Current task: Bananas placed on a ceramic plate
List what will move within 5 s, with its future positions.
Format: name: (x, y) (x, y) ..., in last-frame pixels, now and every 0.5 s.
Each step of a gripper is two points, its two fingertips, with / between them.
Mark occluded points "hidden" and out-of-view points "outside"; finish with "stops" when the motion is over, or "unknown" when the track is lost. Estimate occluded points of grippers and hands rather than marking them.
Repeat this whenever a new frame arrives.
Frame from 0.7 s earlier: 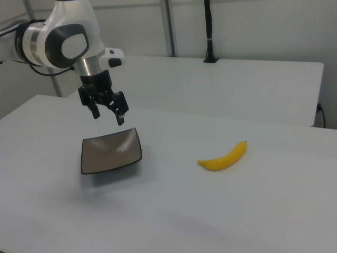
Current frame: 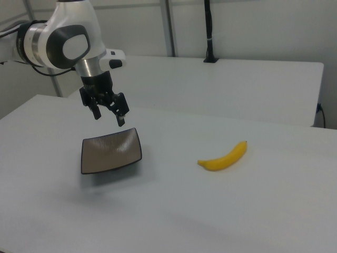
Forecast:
yellow banana: (226, 160) (226, 160) (226, 160) (226, 160) (226, 160) (228, 161) (228, 159) (212, 146) (193, 134) (158, 130) (124, 127)
gripper: (122, 125)/(100, 119) (132, 121)/(112, 114) (174, 132)/(158, 121) (204, 139)/(190, 125) (233, 156)/(221, 139) (241, 168)/(229, 153) (240, 164)/(236, 160) (236, 156)/(232, 151) (200, 139)/(197, 135) (160, 128)/(156, 124) (131, 128)/(127, 125)

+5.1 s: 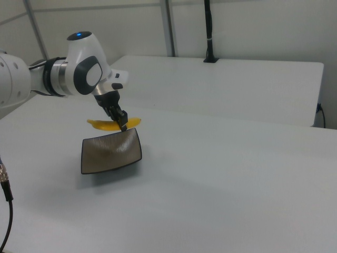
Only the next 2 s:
yellow banana: (114, 125) (117, 148) (111, 151) stops
gripper: (125, 131)/(121, 128) (124, 132)/(112, 125) (122, 129)/(103, 126) (115, 124)/(92, 124) (107, 129)/(84, 124)

